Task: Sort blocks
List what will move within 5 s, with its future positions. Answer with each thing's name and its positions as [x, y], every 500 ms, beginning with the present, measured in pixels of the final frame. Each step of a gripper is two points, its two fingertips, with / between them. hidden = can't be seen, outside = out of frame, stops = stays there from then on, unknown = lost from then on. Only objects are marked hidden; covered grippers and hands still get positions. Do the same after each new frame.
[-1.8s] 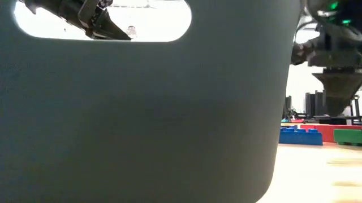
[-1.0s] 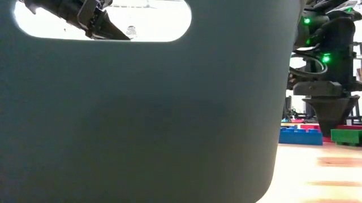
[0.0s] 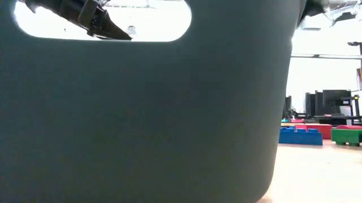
red block: hidden hidden hidden hidden hidden [163, 7] [164, 11] [165, 15] hidden hidden hidden
left gripper: [129, 51]/[136, 43] [142, 58]/[149, 51] [152, 57]/[159, 49] [157, 44]/[163, 35] [163, 32]/[167, 20] [167, 25]/[170, 13] [170, 27]/[173, 16] [173, 29]/[175, 20] [135, 53]/[143, 48] [111, 83]/[123, 81] [109, 89]/[126, 87]

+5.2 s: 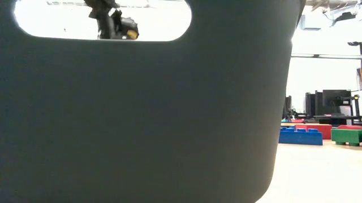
green block: hidden hidden hidden hidden hidden hidden hidden hidden [163, 19] [169, 43] hidden
left gripper: [110, 85]/[130, 82] [133, 65]/[152, 63] [141, 93]/[161, 91] [147, 110]/[165, 109] [152, 124]/[168, 123] [153, 124]/[167, 123] [154, 111]/[166, 109] [154, 46]/[167, 41] [156, 23]/[174, 8] [166, 41]/[181, 26] [180, 36]/[188, 21]

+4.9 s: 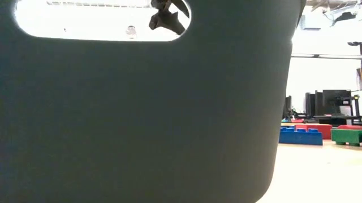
left gripper: [181, 35]/[189, 18] [177, 38]/[184, 32] [174, 39]/[182, 34] stops
right gripper: outside outside outside outside outside outside outside outside [270, 94]/[263, 92] [281, 97]/[272, 95] [283, 104]/[273, 103]

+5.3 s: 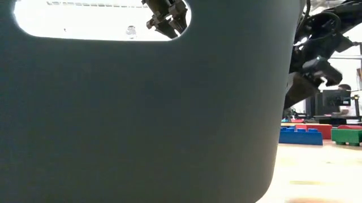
blue block: [284, 132] [284, 132] [284, 132] [284, 132] [284, 132] [284, 132] [284, 132] hidden hidden hidden [183, 25]
left gripper: [174, 39]/[182, 34] [174, 39]/[182, 34] [174, 39]/[182, 34] [175, 38]/[185, 31] [169, 45]/[182, 38] [160, 60]/[174, 55] [145, 50]/[158, 44] [149, 50]/[160, 43] [153, 50]/[162, 43] [164, 41]/[170, 35] [177, 31]/[179, 24]
right gripper: [280, 111]/[270, 108] [277, 112]/[268, 110] [279, 114]/[270, 112] [280, 115]/[271, 112] [279, 114]/[270, 111] [281, 118]/[271, 116] [287, 132]/[278, 130] outside outside outside [188, 26]/[191, 21]

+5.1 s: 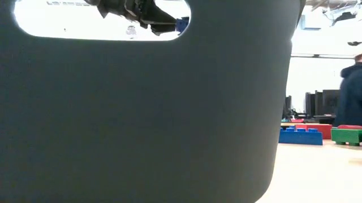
blue block: [183, 25] [183, 21] [161, 12] [71, 12] hidden hidden hidden hidden hidden hidden hidden
left gripper: [180, 29]/[181, 22] [184, 26]/[185, 21] [161, 18]/[165, 10] [67, 12]/[74, 4] outside outside outside [116, 52]/[130, 41] [119, 63]/[135, 54] [123, 77]/[142, 70] [127, 90]/[149, 87]

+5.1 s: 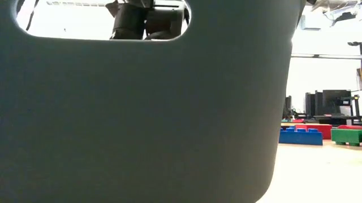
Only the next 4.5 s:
left gripper: [127, 93]/[150, 90] [124, 107]/[143, 105] [131, 70]/[148, 67] outside outside outside [37, 6]/[54, 1] [72, 22]/[83, 16] [109, 41]/[117, 33] [111, 42]/[118, 35]

